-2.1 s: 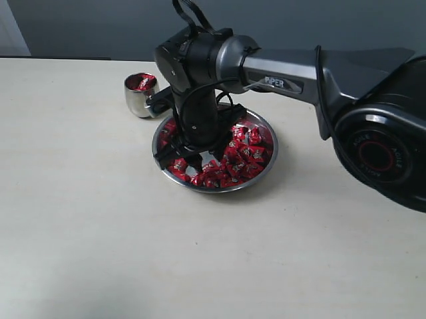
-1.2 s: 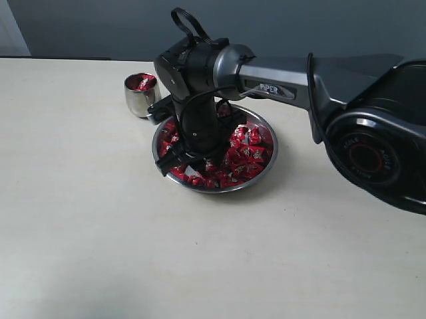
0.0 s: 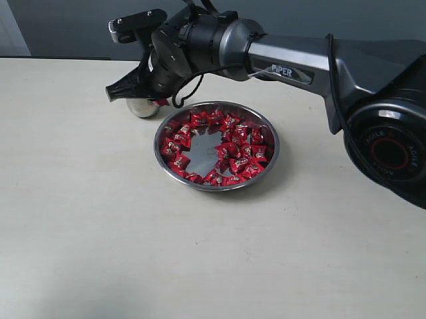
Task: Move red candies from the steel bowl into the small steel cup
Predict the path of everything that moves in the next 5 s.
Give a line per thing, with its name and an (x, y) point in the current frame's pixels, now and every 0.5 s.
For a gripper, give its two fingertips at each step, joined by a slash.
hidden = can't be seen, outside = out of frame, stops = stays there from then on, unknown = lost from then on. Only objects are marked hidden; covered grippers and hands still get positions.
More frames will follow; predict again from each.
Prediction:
red wrapped candy: (161, 101) (184, 110) (194, 139) (194, 141) (193, 141) (193, 142) (195, 143) (188, 134) (171, 111) (153, 88) hidden
robot's right gripper: (148, 95)/(148, 95) (168, 104)/(169, 104) (186, 128)/(205, 119) (179, 143)/(197, 135) (185, 143)/(189, 141) (186, 141)/(194, 137) (183, 151)/(201, 140) (192, 145)/(192, 145) (154, 91)/(154, 91) (138, 69)/(138, 69) (138, 74)/(138, 74)

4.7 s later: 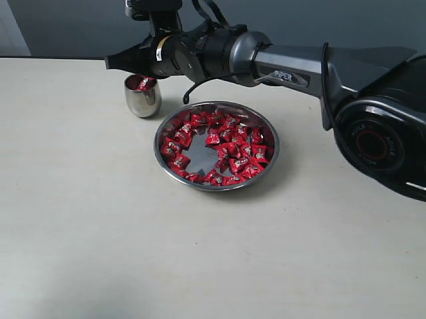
robot's right gripper: (138, 63)/(138, 63) (139, 79)/(139, 79) (134, 77)/(140, 77) (134, 69)/(147, 69) (187, 125)/(200, 120) (194, 142)/(212, 133) (201, 152)/(218, 142) (211, 147)/(211, 147) (214, 143)/(214, 143) (209, 155)/(229, 142) (214, 166)/(227, 158)

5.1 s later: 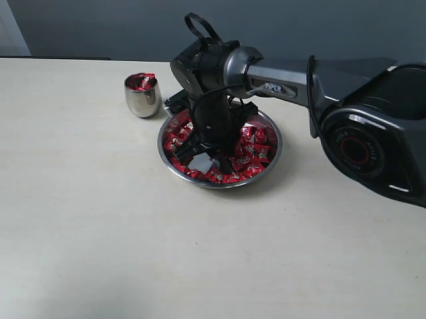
red wrapped candy: hidden hidden (217, 133) (217, 133) (217, 133) (217, 133) (217, 133) (217, 133) (217, 134) (217, 135) (196, 119)
robot's right gripper: (216, 165)/(225, 159) (192, 140)/(201, 135) (127, 73)/(138, 74) (128, 72)/(139, 72) (124, 63)/(139, 65) (156, 91)/(169, 88) (199, 133)/(218, 122) (198, 139)/(217, 128) (207, 141)/(222, 131) (204, 142)/(219, 132) (213, 134)/(214, 133)

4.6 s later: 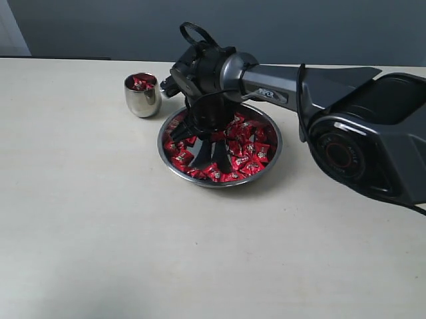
red wrapped candy: (217, 135) (191, 115) (165, 95) (144, 78) hidden hidden (141, 82) stops
robot's right gripper: (205, 141)/(219, 132) (211, 133)/(211, 132) (158, 98)/(158, 98) (123, 62)/(123, 62) (138, 79)/(140, 78) (131, 76)/(144, 74) (171, 93)/(183, 88) (188, 139)/(201, 133) (180, 150)/(199, 141) stops

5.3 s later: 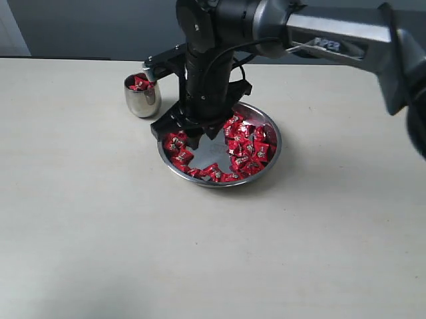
red wrapped candy: (213, 171) (213, 171) (213, 171) (184, 130) (146, 76) (144, 78) hidden hidden hidden (142, 77) (142, 77)
robot's right gripper: (187, 149)/(206, 139) (198, 168)/(218, 156) (207, 174)/(209, 173) (177, 120)/(178, 119) (140, 55)/(141, 55) (131, 63)/(132, 63) (130, 68)/(131, 68) (130, 72)/(141, 72) (128, 68)/(141, 68) (139, 76)/(152, 73) (175, 126)/(186, 121)

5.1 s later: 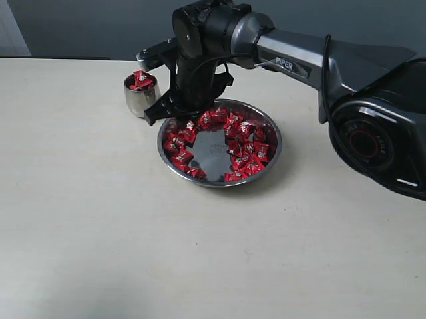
red wrapped candy: (231, 132) (231, 132) (231, 132) (231, 134) (232, 142) (231, 142) (220, 141) (190, 108) (148, 72) hidden hidden
robot's right gripper: (176, 130)/(190, 123) (205, 138)/(224, 127) (205, 148)/(225, 137) (219, 149)/(237, 136) (229, 144)/(234, 139) (226, 143)/(231, 140) (210, 141)/(215, 138) (181, 110)/(186, 108) (138, 66)/(144, 65) (127, 72)/(132, 71) (128, 75)/(134, 74)

